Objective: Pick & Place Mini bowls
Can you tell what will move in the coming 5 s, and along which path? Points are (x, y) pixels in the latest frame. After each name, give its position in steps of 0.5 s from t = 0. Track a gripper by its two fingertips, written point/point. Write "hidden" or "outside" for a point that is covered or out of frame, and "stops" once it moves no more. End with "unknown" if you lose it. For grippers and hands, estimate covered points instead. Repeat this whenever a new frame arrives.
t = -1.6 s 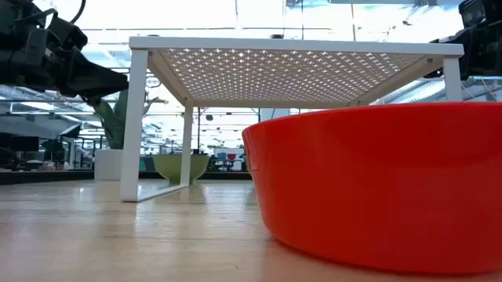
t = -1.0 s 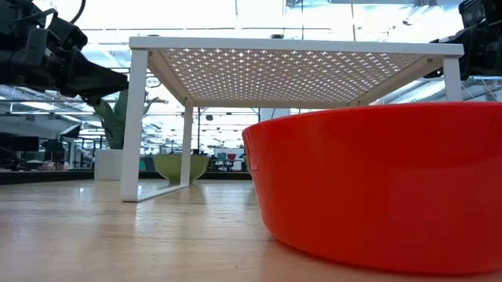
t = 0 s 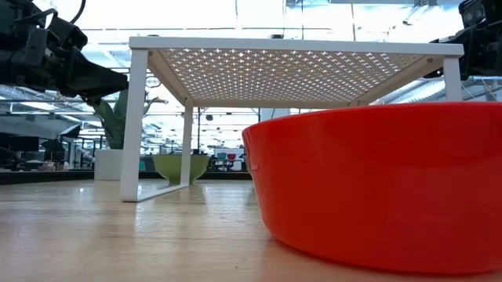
robot's right gripper: (399, 69)/(390, 70) (399, 69)/(390, 70) (399, 69)/(390, 70) (399, 69)/(390, 70) (399, 69)/(390, 70) (399, 69)/(390, 70) (399, 69)/(390, 70) (399, 69)/(390, 70) (399, 69)/(390, 70) (399, 63)/(390, 66) (401, 28)/(391, 46)

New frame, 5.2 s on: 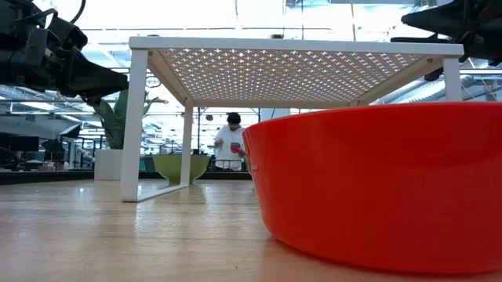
green mini bowl: hidden hidden hidden hidden hidden hidden hidden hidden hidden (302, 54) (279, 4)
robot's right gripper: (397, 32)/(390, 50) (387, 38)/(397, 47) (365, 53)/(377, 59) (383, 131)/(397, 132) (384, 160)/(398, 162) (383, 168)/(396, 170) (386, 169)/(390, 170) (377, 159)/(377, 159) (353, 118)/(353, 118) (310, 51)/(310, 52) (269, 3)/(269, 3)

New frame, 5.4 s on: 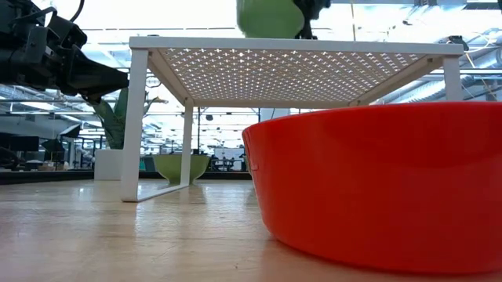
green mini bowl: (271, 16) (274, 35) (276, 54) (285, 61) (297, 62) (309, 62) (329, 50) (345, 52) stops
white perforated shelf: (285, 86) (285, 86) (285, 86) (289, 87) (294, 87) stops
robot's right gripper: (274, 47)/(274, 47) (284, 76)/(284, 76) (289, 83)/(289, 84) (289, 84)/(289, 84) (310, 84)/(311, 85) (320, 70)/(320, 70) (332, 68)/(332, 68) (345, 71)/(345, 72) (343, 70)/(345, 73) (336, 56)/(341, 66) (340, 30)/(345, 37)

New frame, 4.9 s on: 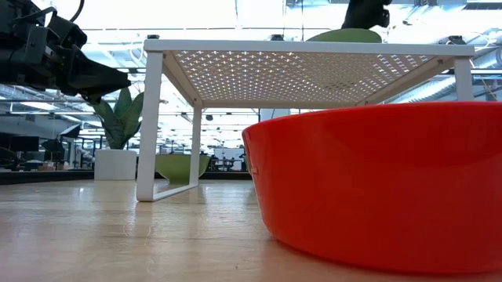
robot's left gripper: (132, 82)/(127, 77) (132, 82)/(127, 77) (132, 51)/(127, 45) (130, 40)/(126, 35) stops
robot's right gripper: (341, 35)/(346, 42) (331, 37)/(334, 44) (339, 59)/(346, 61) (297, 101)/(302, 103) (277, 132)/(282, 135) (275, 144)/(279, 146) (284, 155)/(287, 157) (284, 159)/(287, 161) (288, 169)/(291, 170) (279, 168)/(283, 169) (282, 176)/(285, 177)

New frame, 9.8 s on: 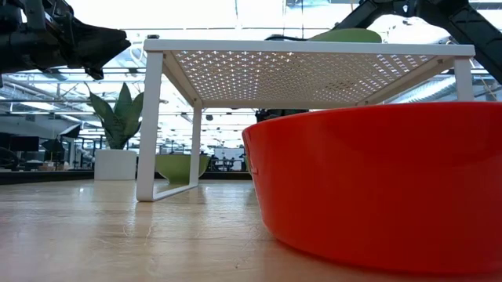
robot's right gripper: (279, 169)/(283, 170) (281, 170)/(285, 171) (281, 170)/(285, 171) (282, 170)/(284, 171) (282, 170)/(284, 170) (282, 170)/(283, 170) (282, 170)/(283, 170) (282, 170)/(283, 170) (282, 170)/(283, 170) (281, 166)/(282, 166) (279, 158)/(279, 158)

